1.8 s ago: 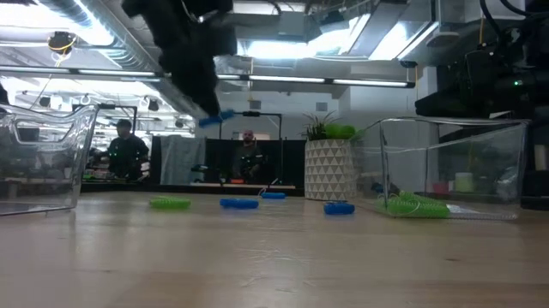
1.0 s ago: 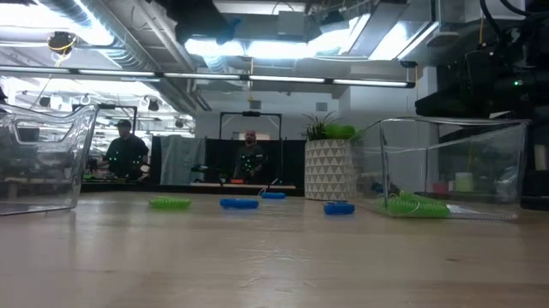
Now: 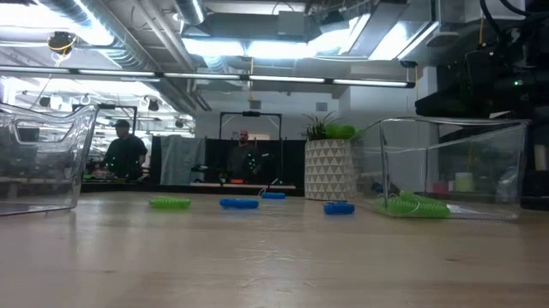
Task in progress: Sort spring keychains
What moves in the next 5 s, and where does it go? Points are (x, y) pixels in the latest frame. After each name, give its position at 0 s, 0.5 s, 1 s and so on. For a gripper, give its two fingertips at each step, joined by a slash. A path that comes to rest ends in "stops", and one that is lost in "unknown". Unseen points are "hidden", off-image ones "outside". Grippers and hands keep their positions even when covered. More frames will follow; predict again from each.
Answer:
robot's left gripper: outside outside outside outside outside outside outside outside outside (55, 17)/(26, 5) outside

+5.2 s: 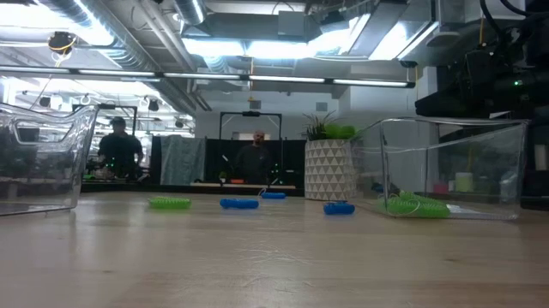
robot's left gripper: outside outside (262, 19)/(262, 12) (270, 65)/(273, 61) (264, 104)/(268, 101) (270, 122)/(273, 121) (271, 145)/(275, 147) (273, 165)/(278, 170) (275, 174)/(282, 175) (265, 181)/(273, 181) (269, 184)/(275, 184)

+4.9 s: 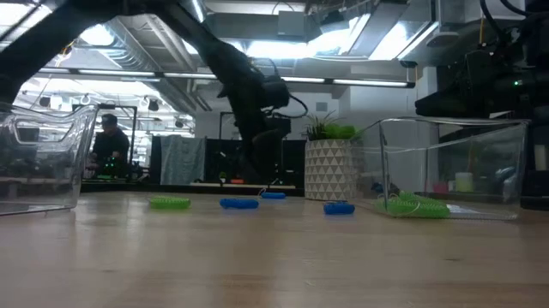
blue spring keychain: (273, 195) (268, 193) (259, 195) (249, 194) (249, 173) (251, 142) (251, 123) (261, 111) (274, 64) hidden hidden
robot's left gripper: (268, 181)/(274, 181) (270, 195)/(274, 196) (259, 199)/(263, 201) (250, 197)/(250, 197) (254, 168)/(254, 168) (257, 131)/(257, 131) (253, 115)/(253, 115) (266, 107)/(266, 106) (276, 55)/(276, 55) outside outside

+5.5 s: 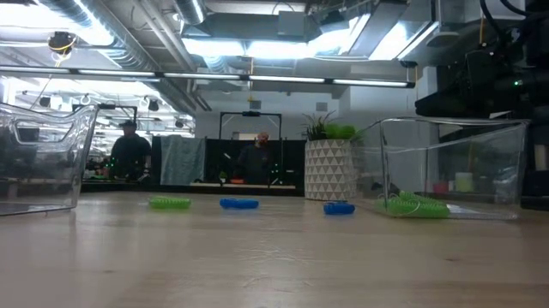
robot's left gripper: outside outside outside outside outside outside outside outside outside (25, 29)/outside (111, 35)/(89, 11)

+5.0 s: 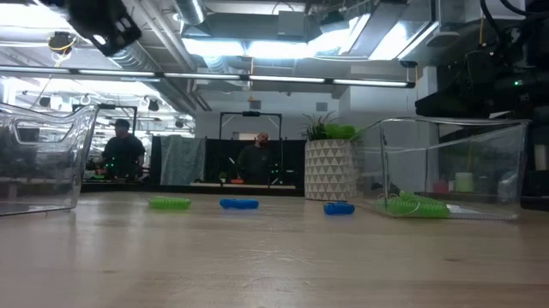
green spring keychain: (170, 203) (170, 203) (170, 203) (170, 203) (193, 196) (232, 168) (292, 108) (315, 60) (332, 30) (359, 43) (384, 61)
robot's left gripper: (111, 35)/(89, 11) (172, 132)/(164, 124) (184, 180)/(178, 180) (167, 211)/(160, 214) (169, 209)/(169, 209) (226, 170)/(226, 170) (283, 108)/(283, 108) (313, 54)/(313, 53) (325, 31)/(325, 30) (347, 39)/(348, 39) (375, 63)/(375, 62)

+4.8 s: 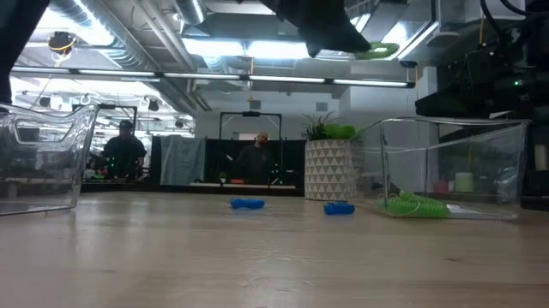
green spring keychain: (376, 51) (391, 74) (388, 84) (385, 114) (384, 149) (383, 185) (394, 200) stops
robot's left gripper: (366, 50)/(366, 50) (382, 76)/(382, 76) (377, 83)/(377, 83) (374, 109)/(374, 108) (383, 110)/(383, 110) (377, 113)/(381, 112) (374, 115)/(378, 114) (360, 83)/(364, 79) (341, 35)/(343, 31) (317, 38)/(318, 34) (274, 115)/(270, 112)

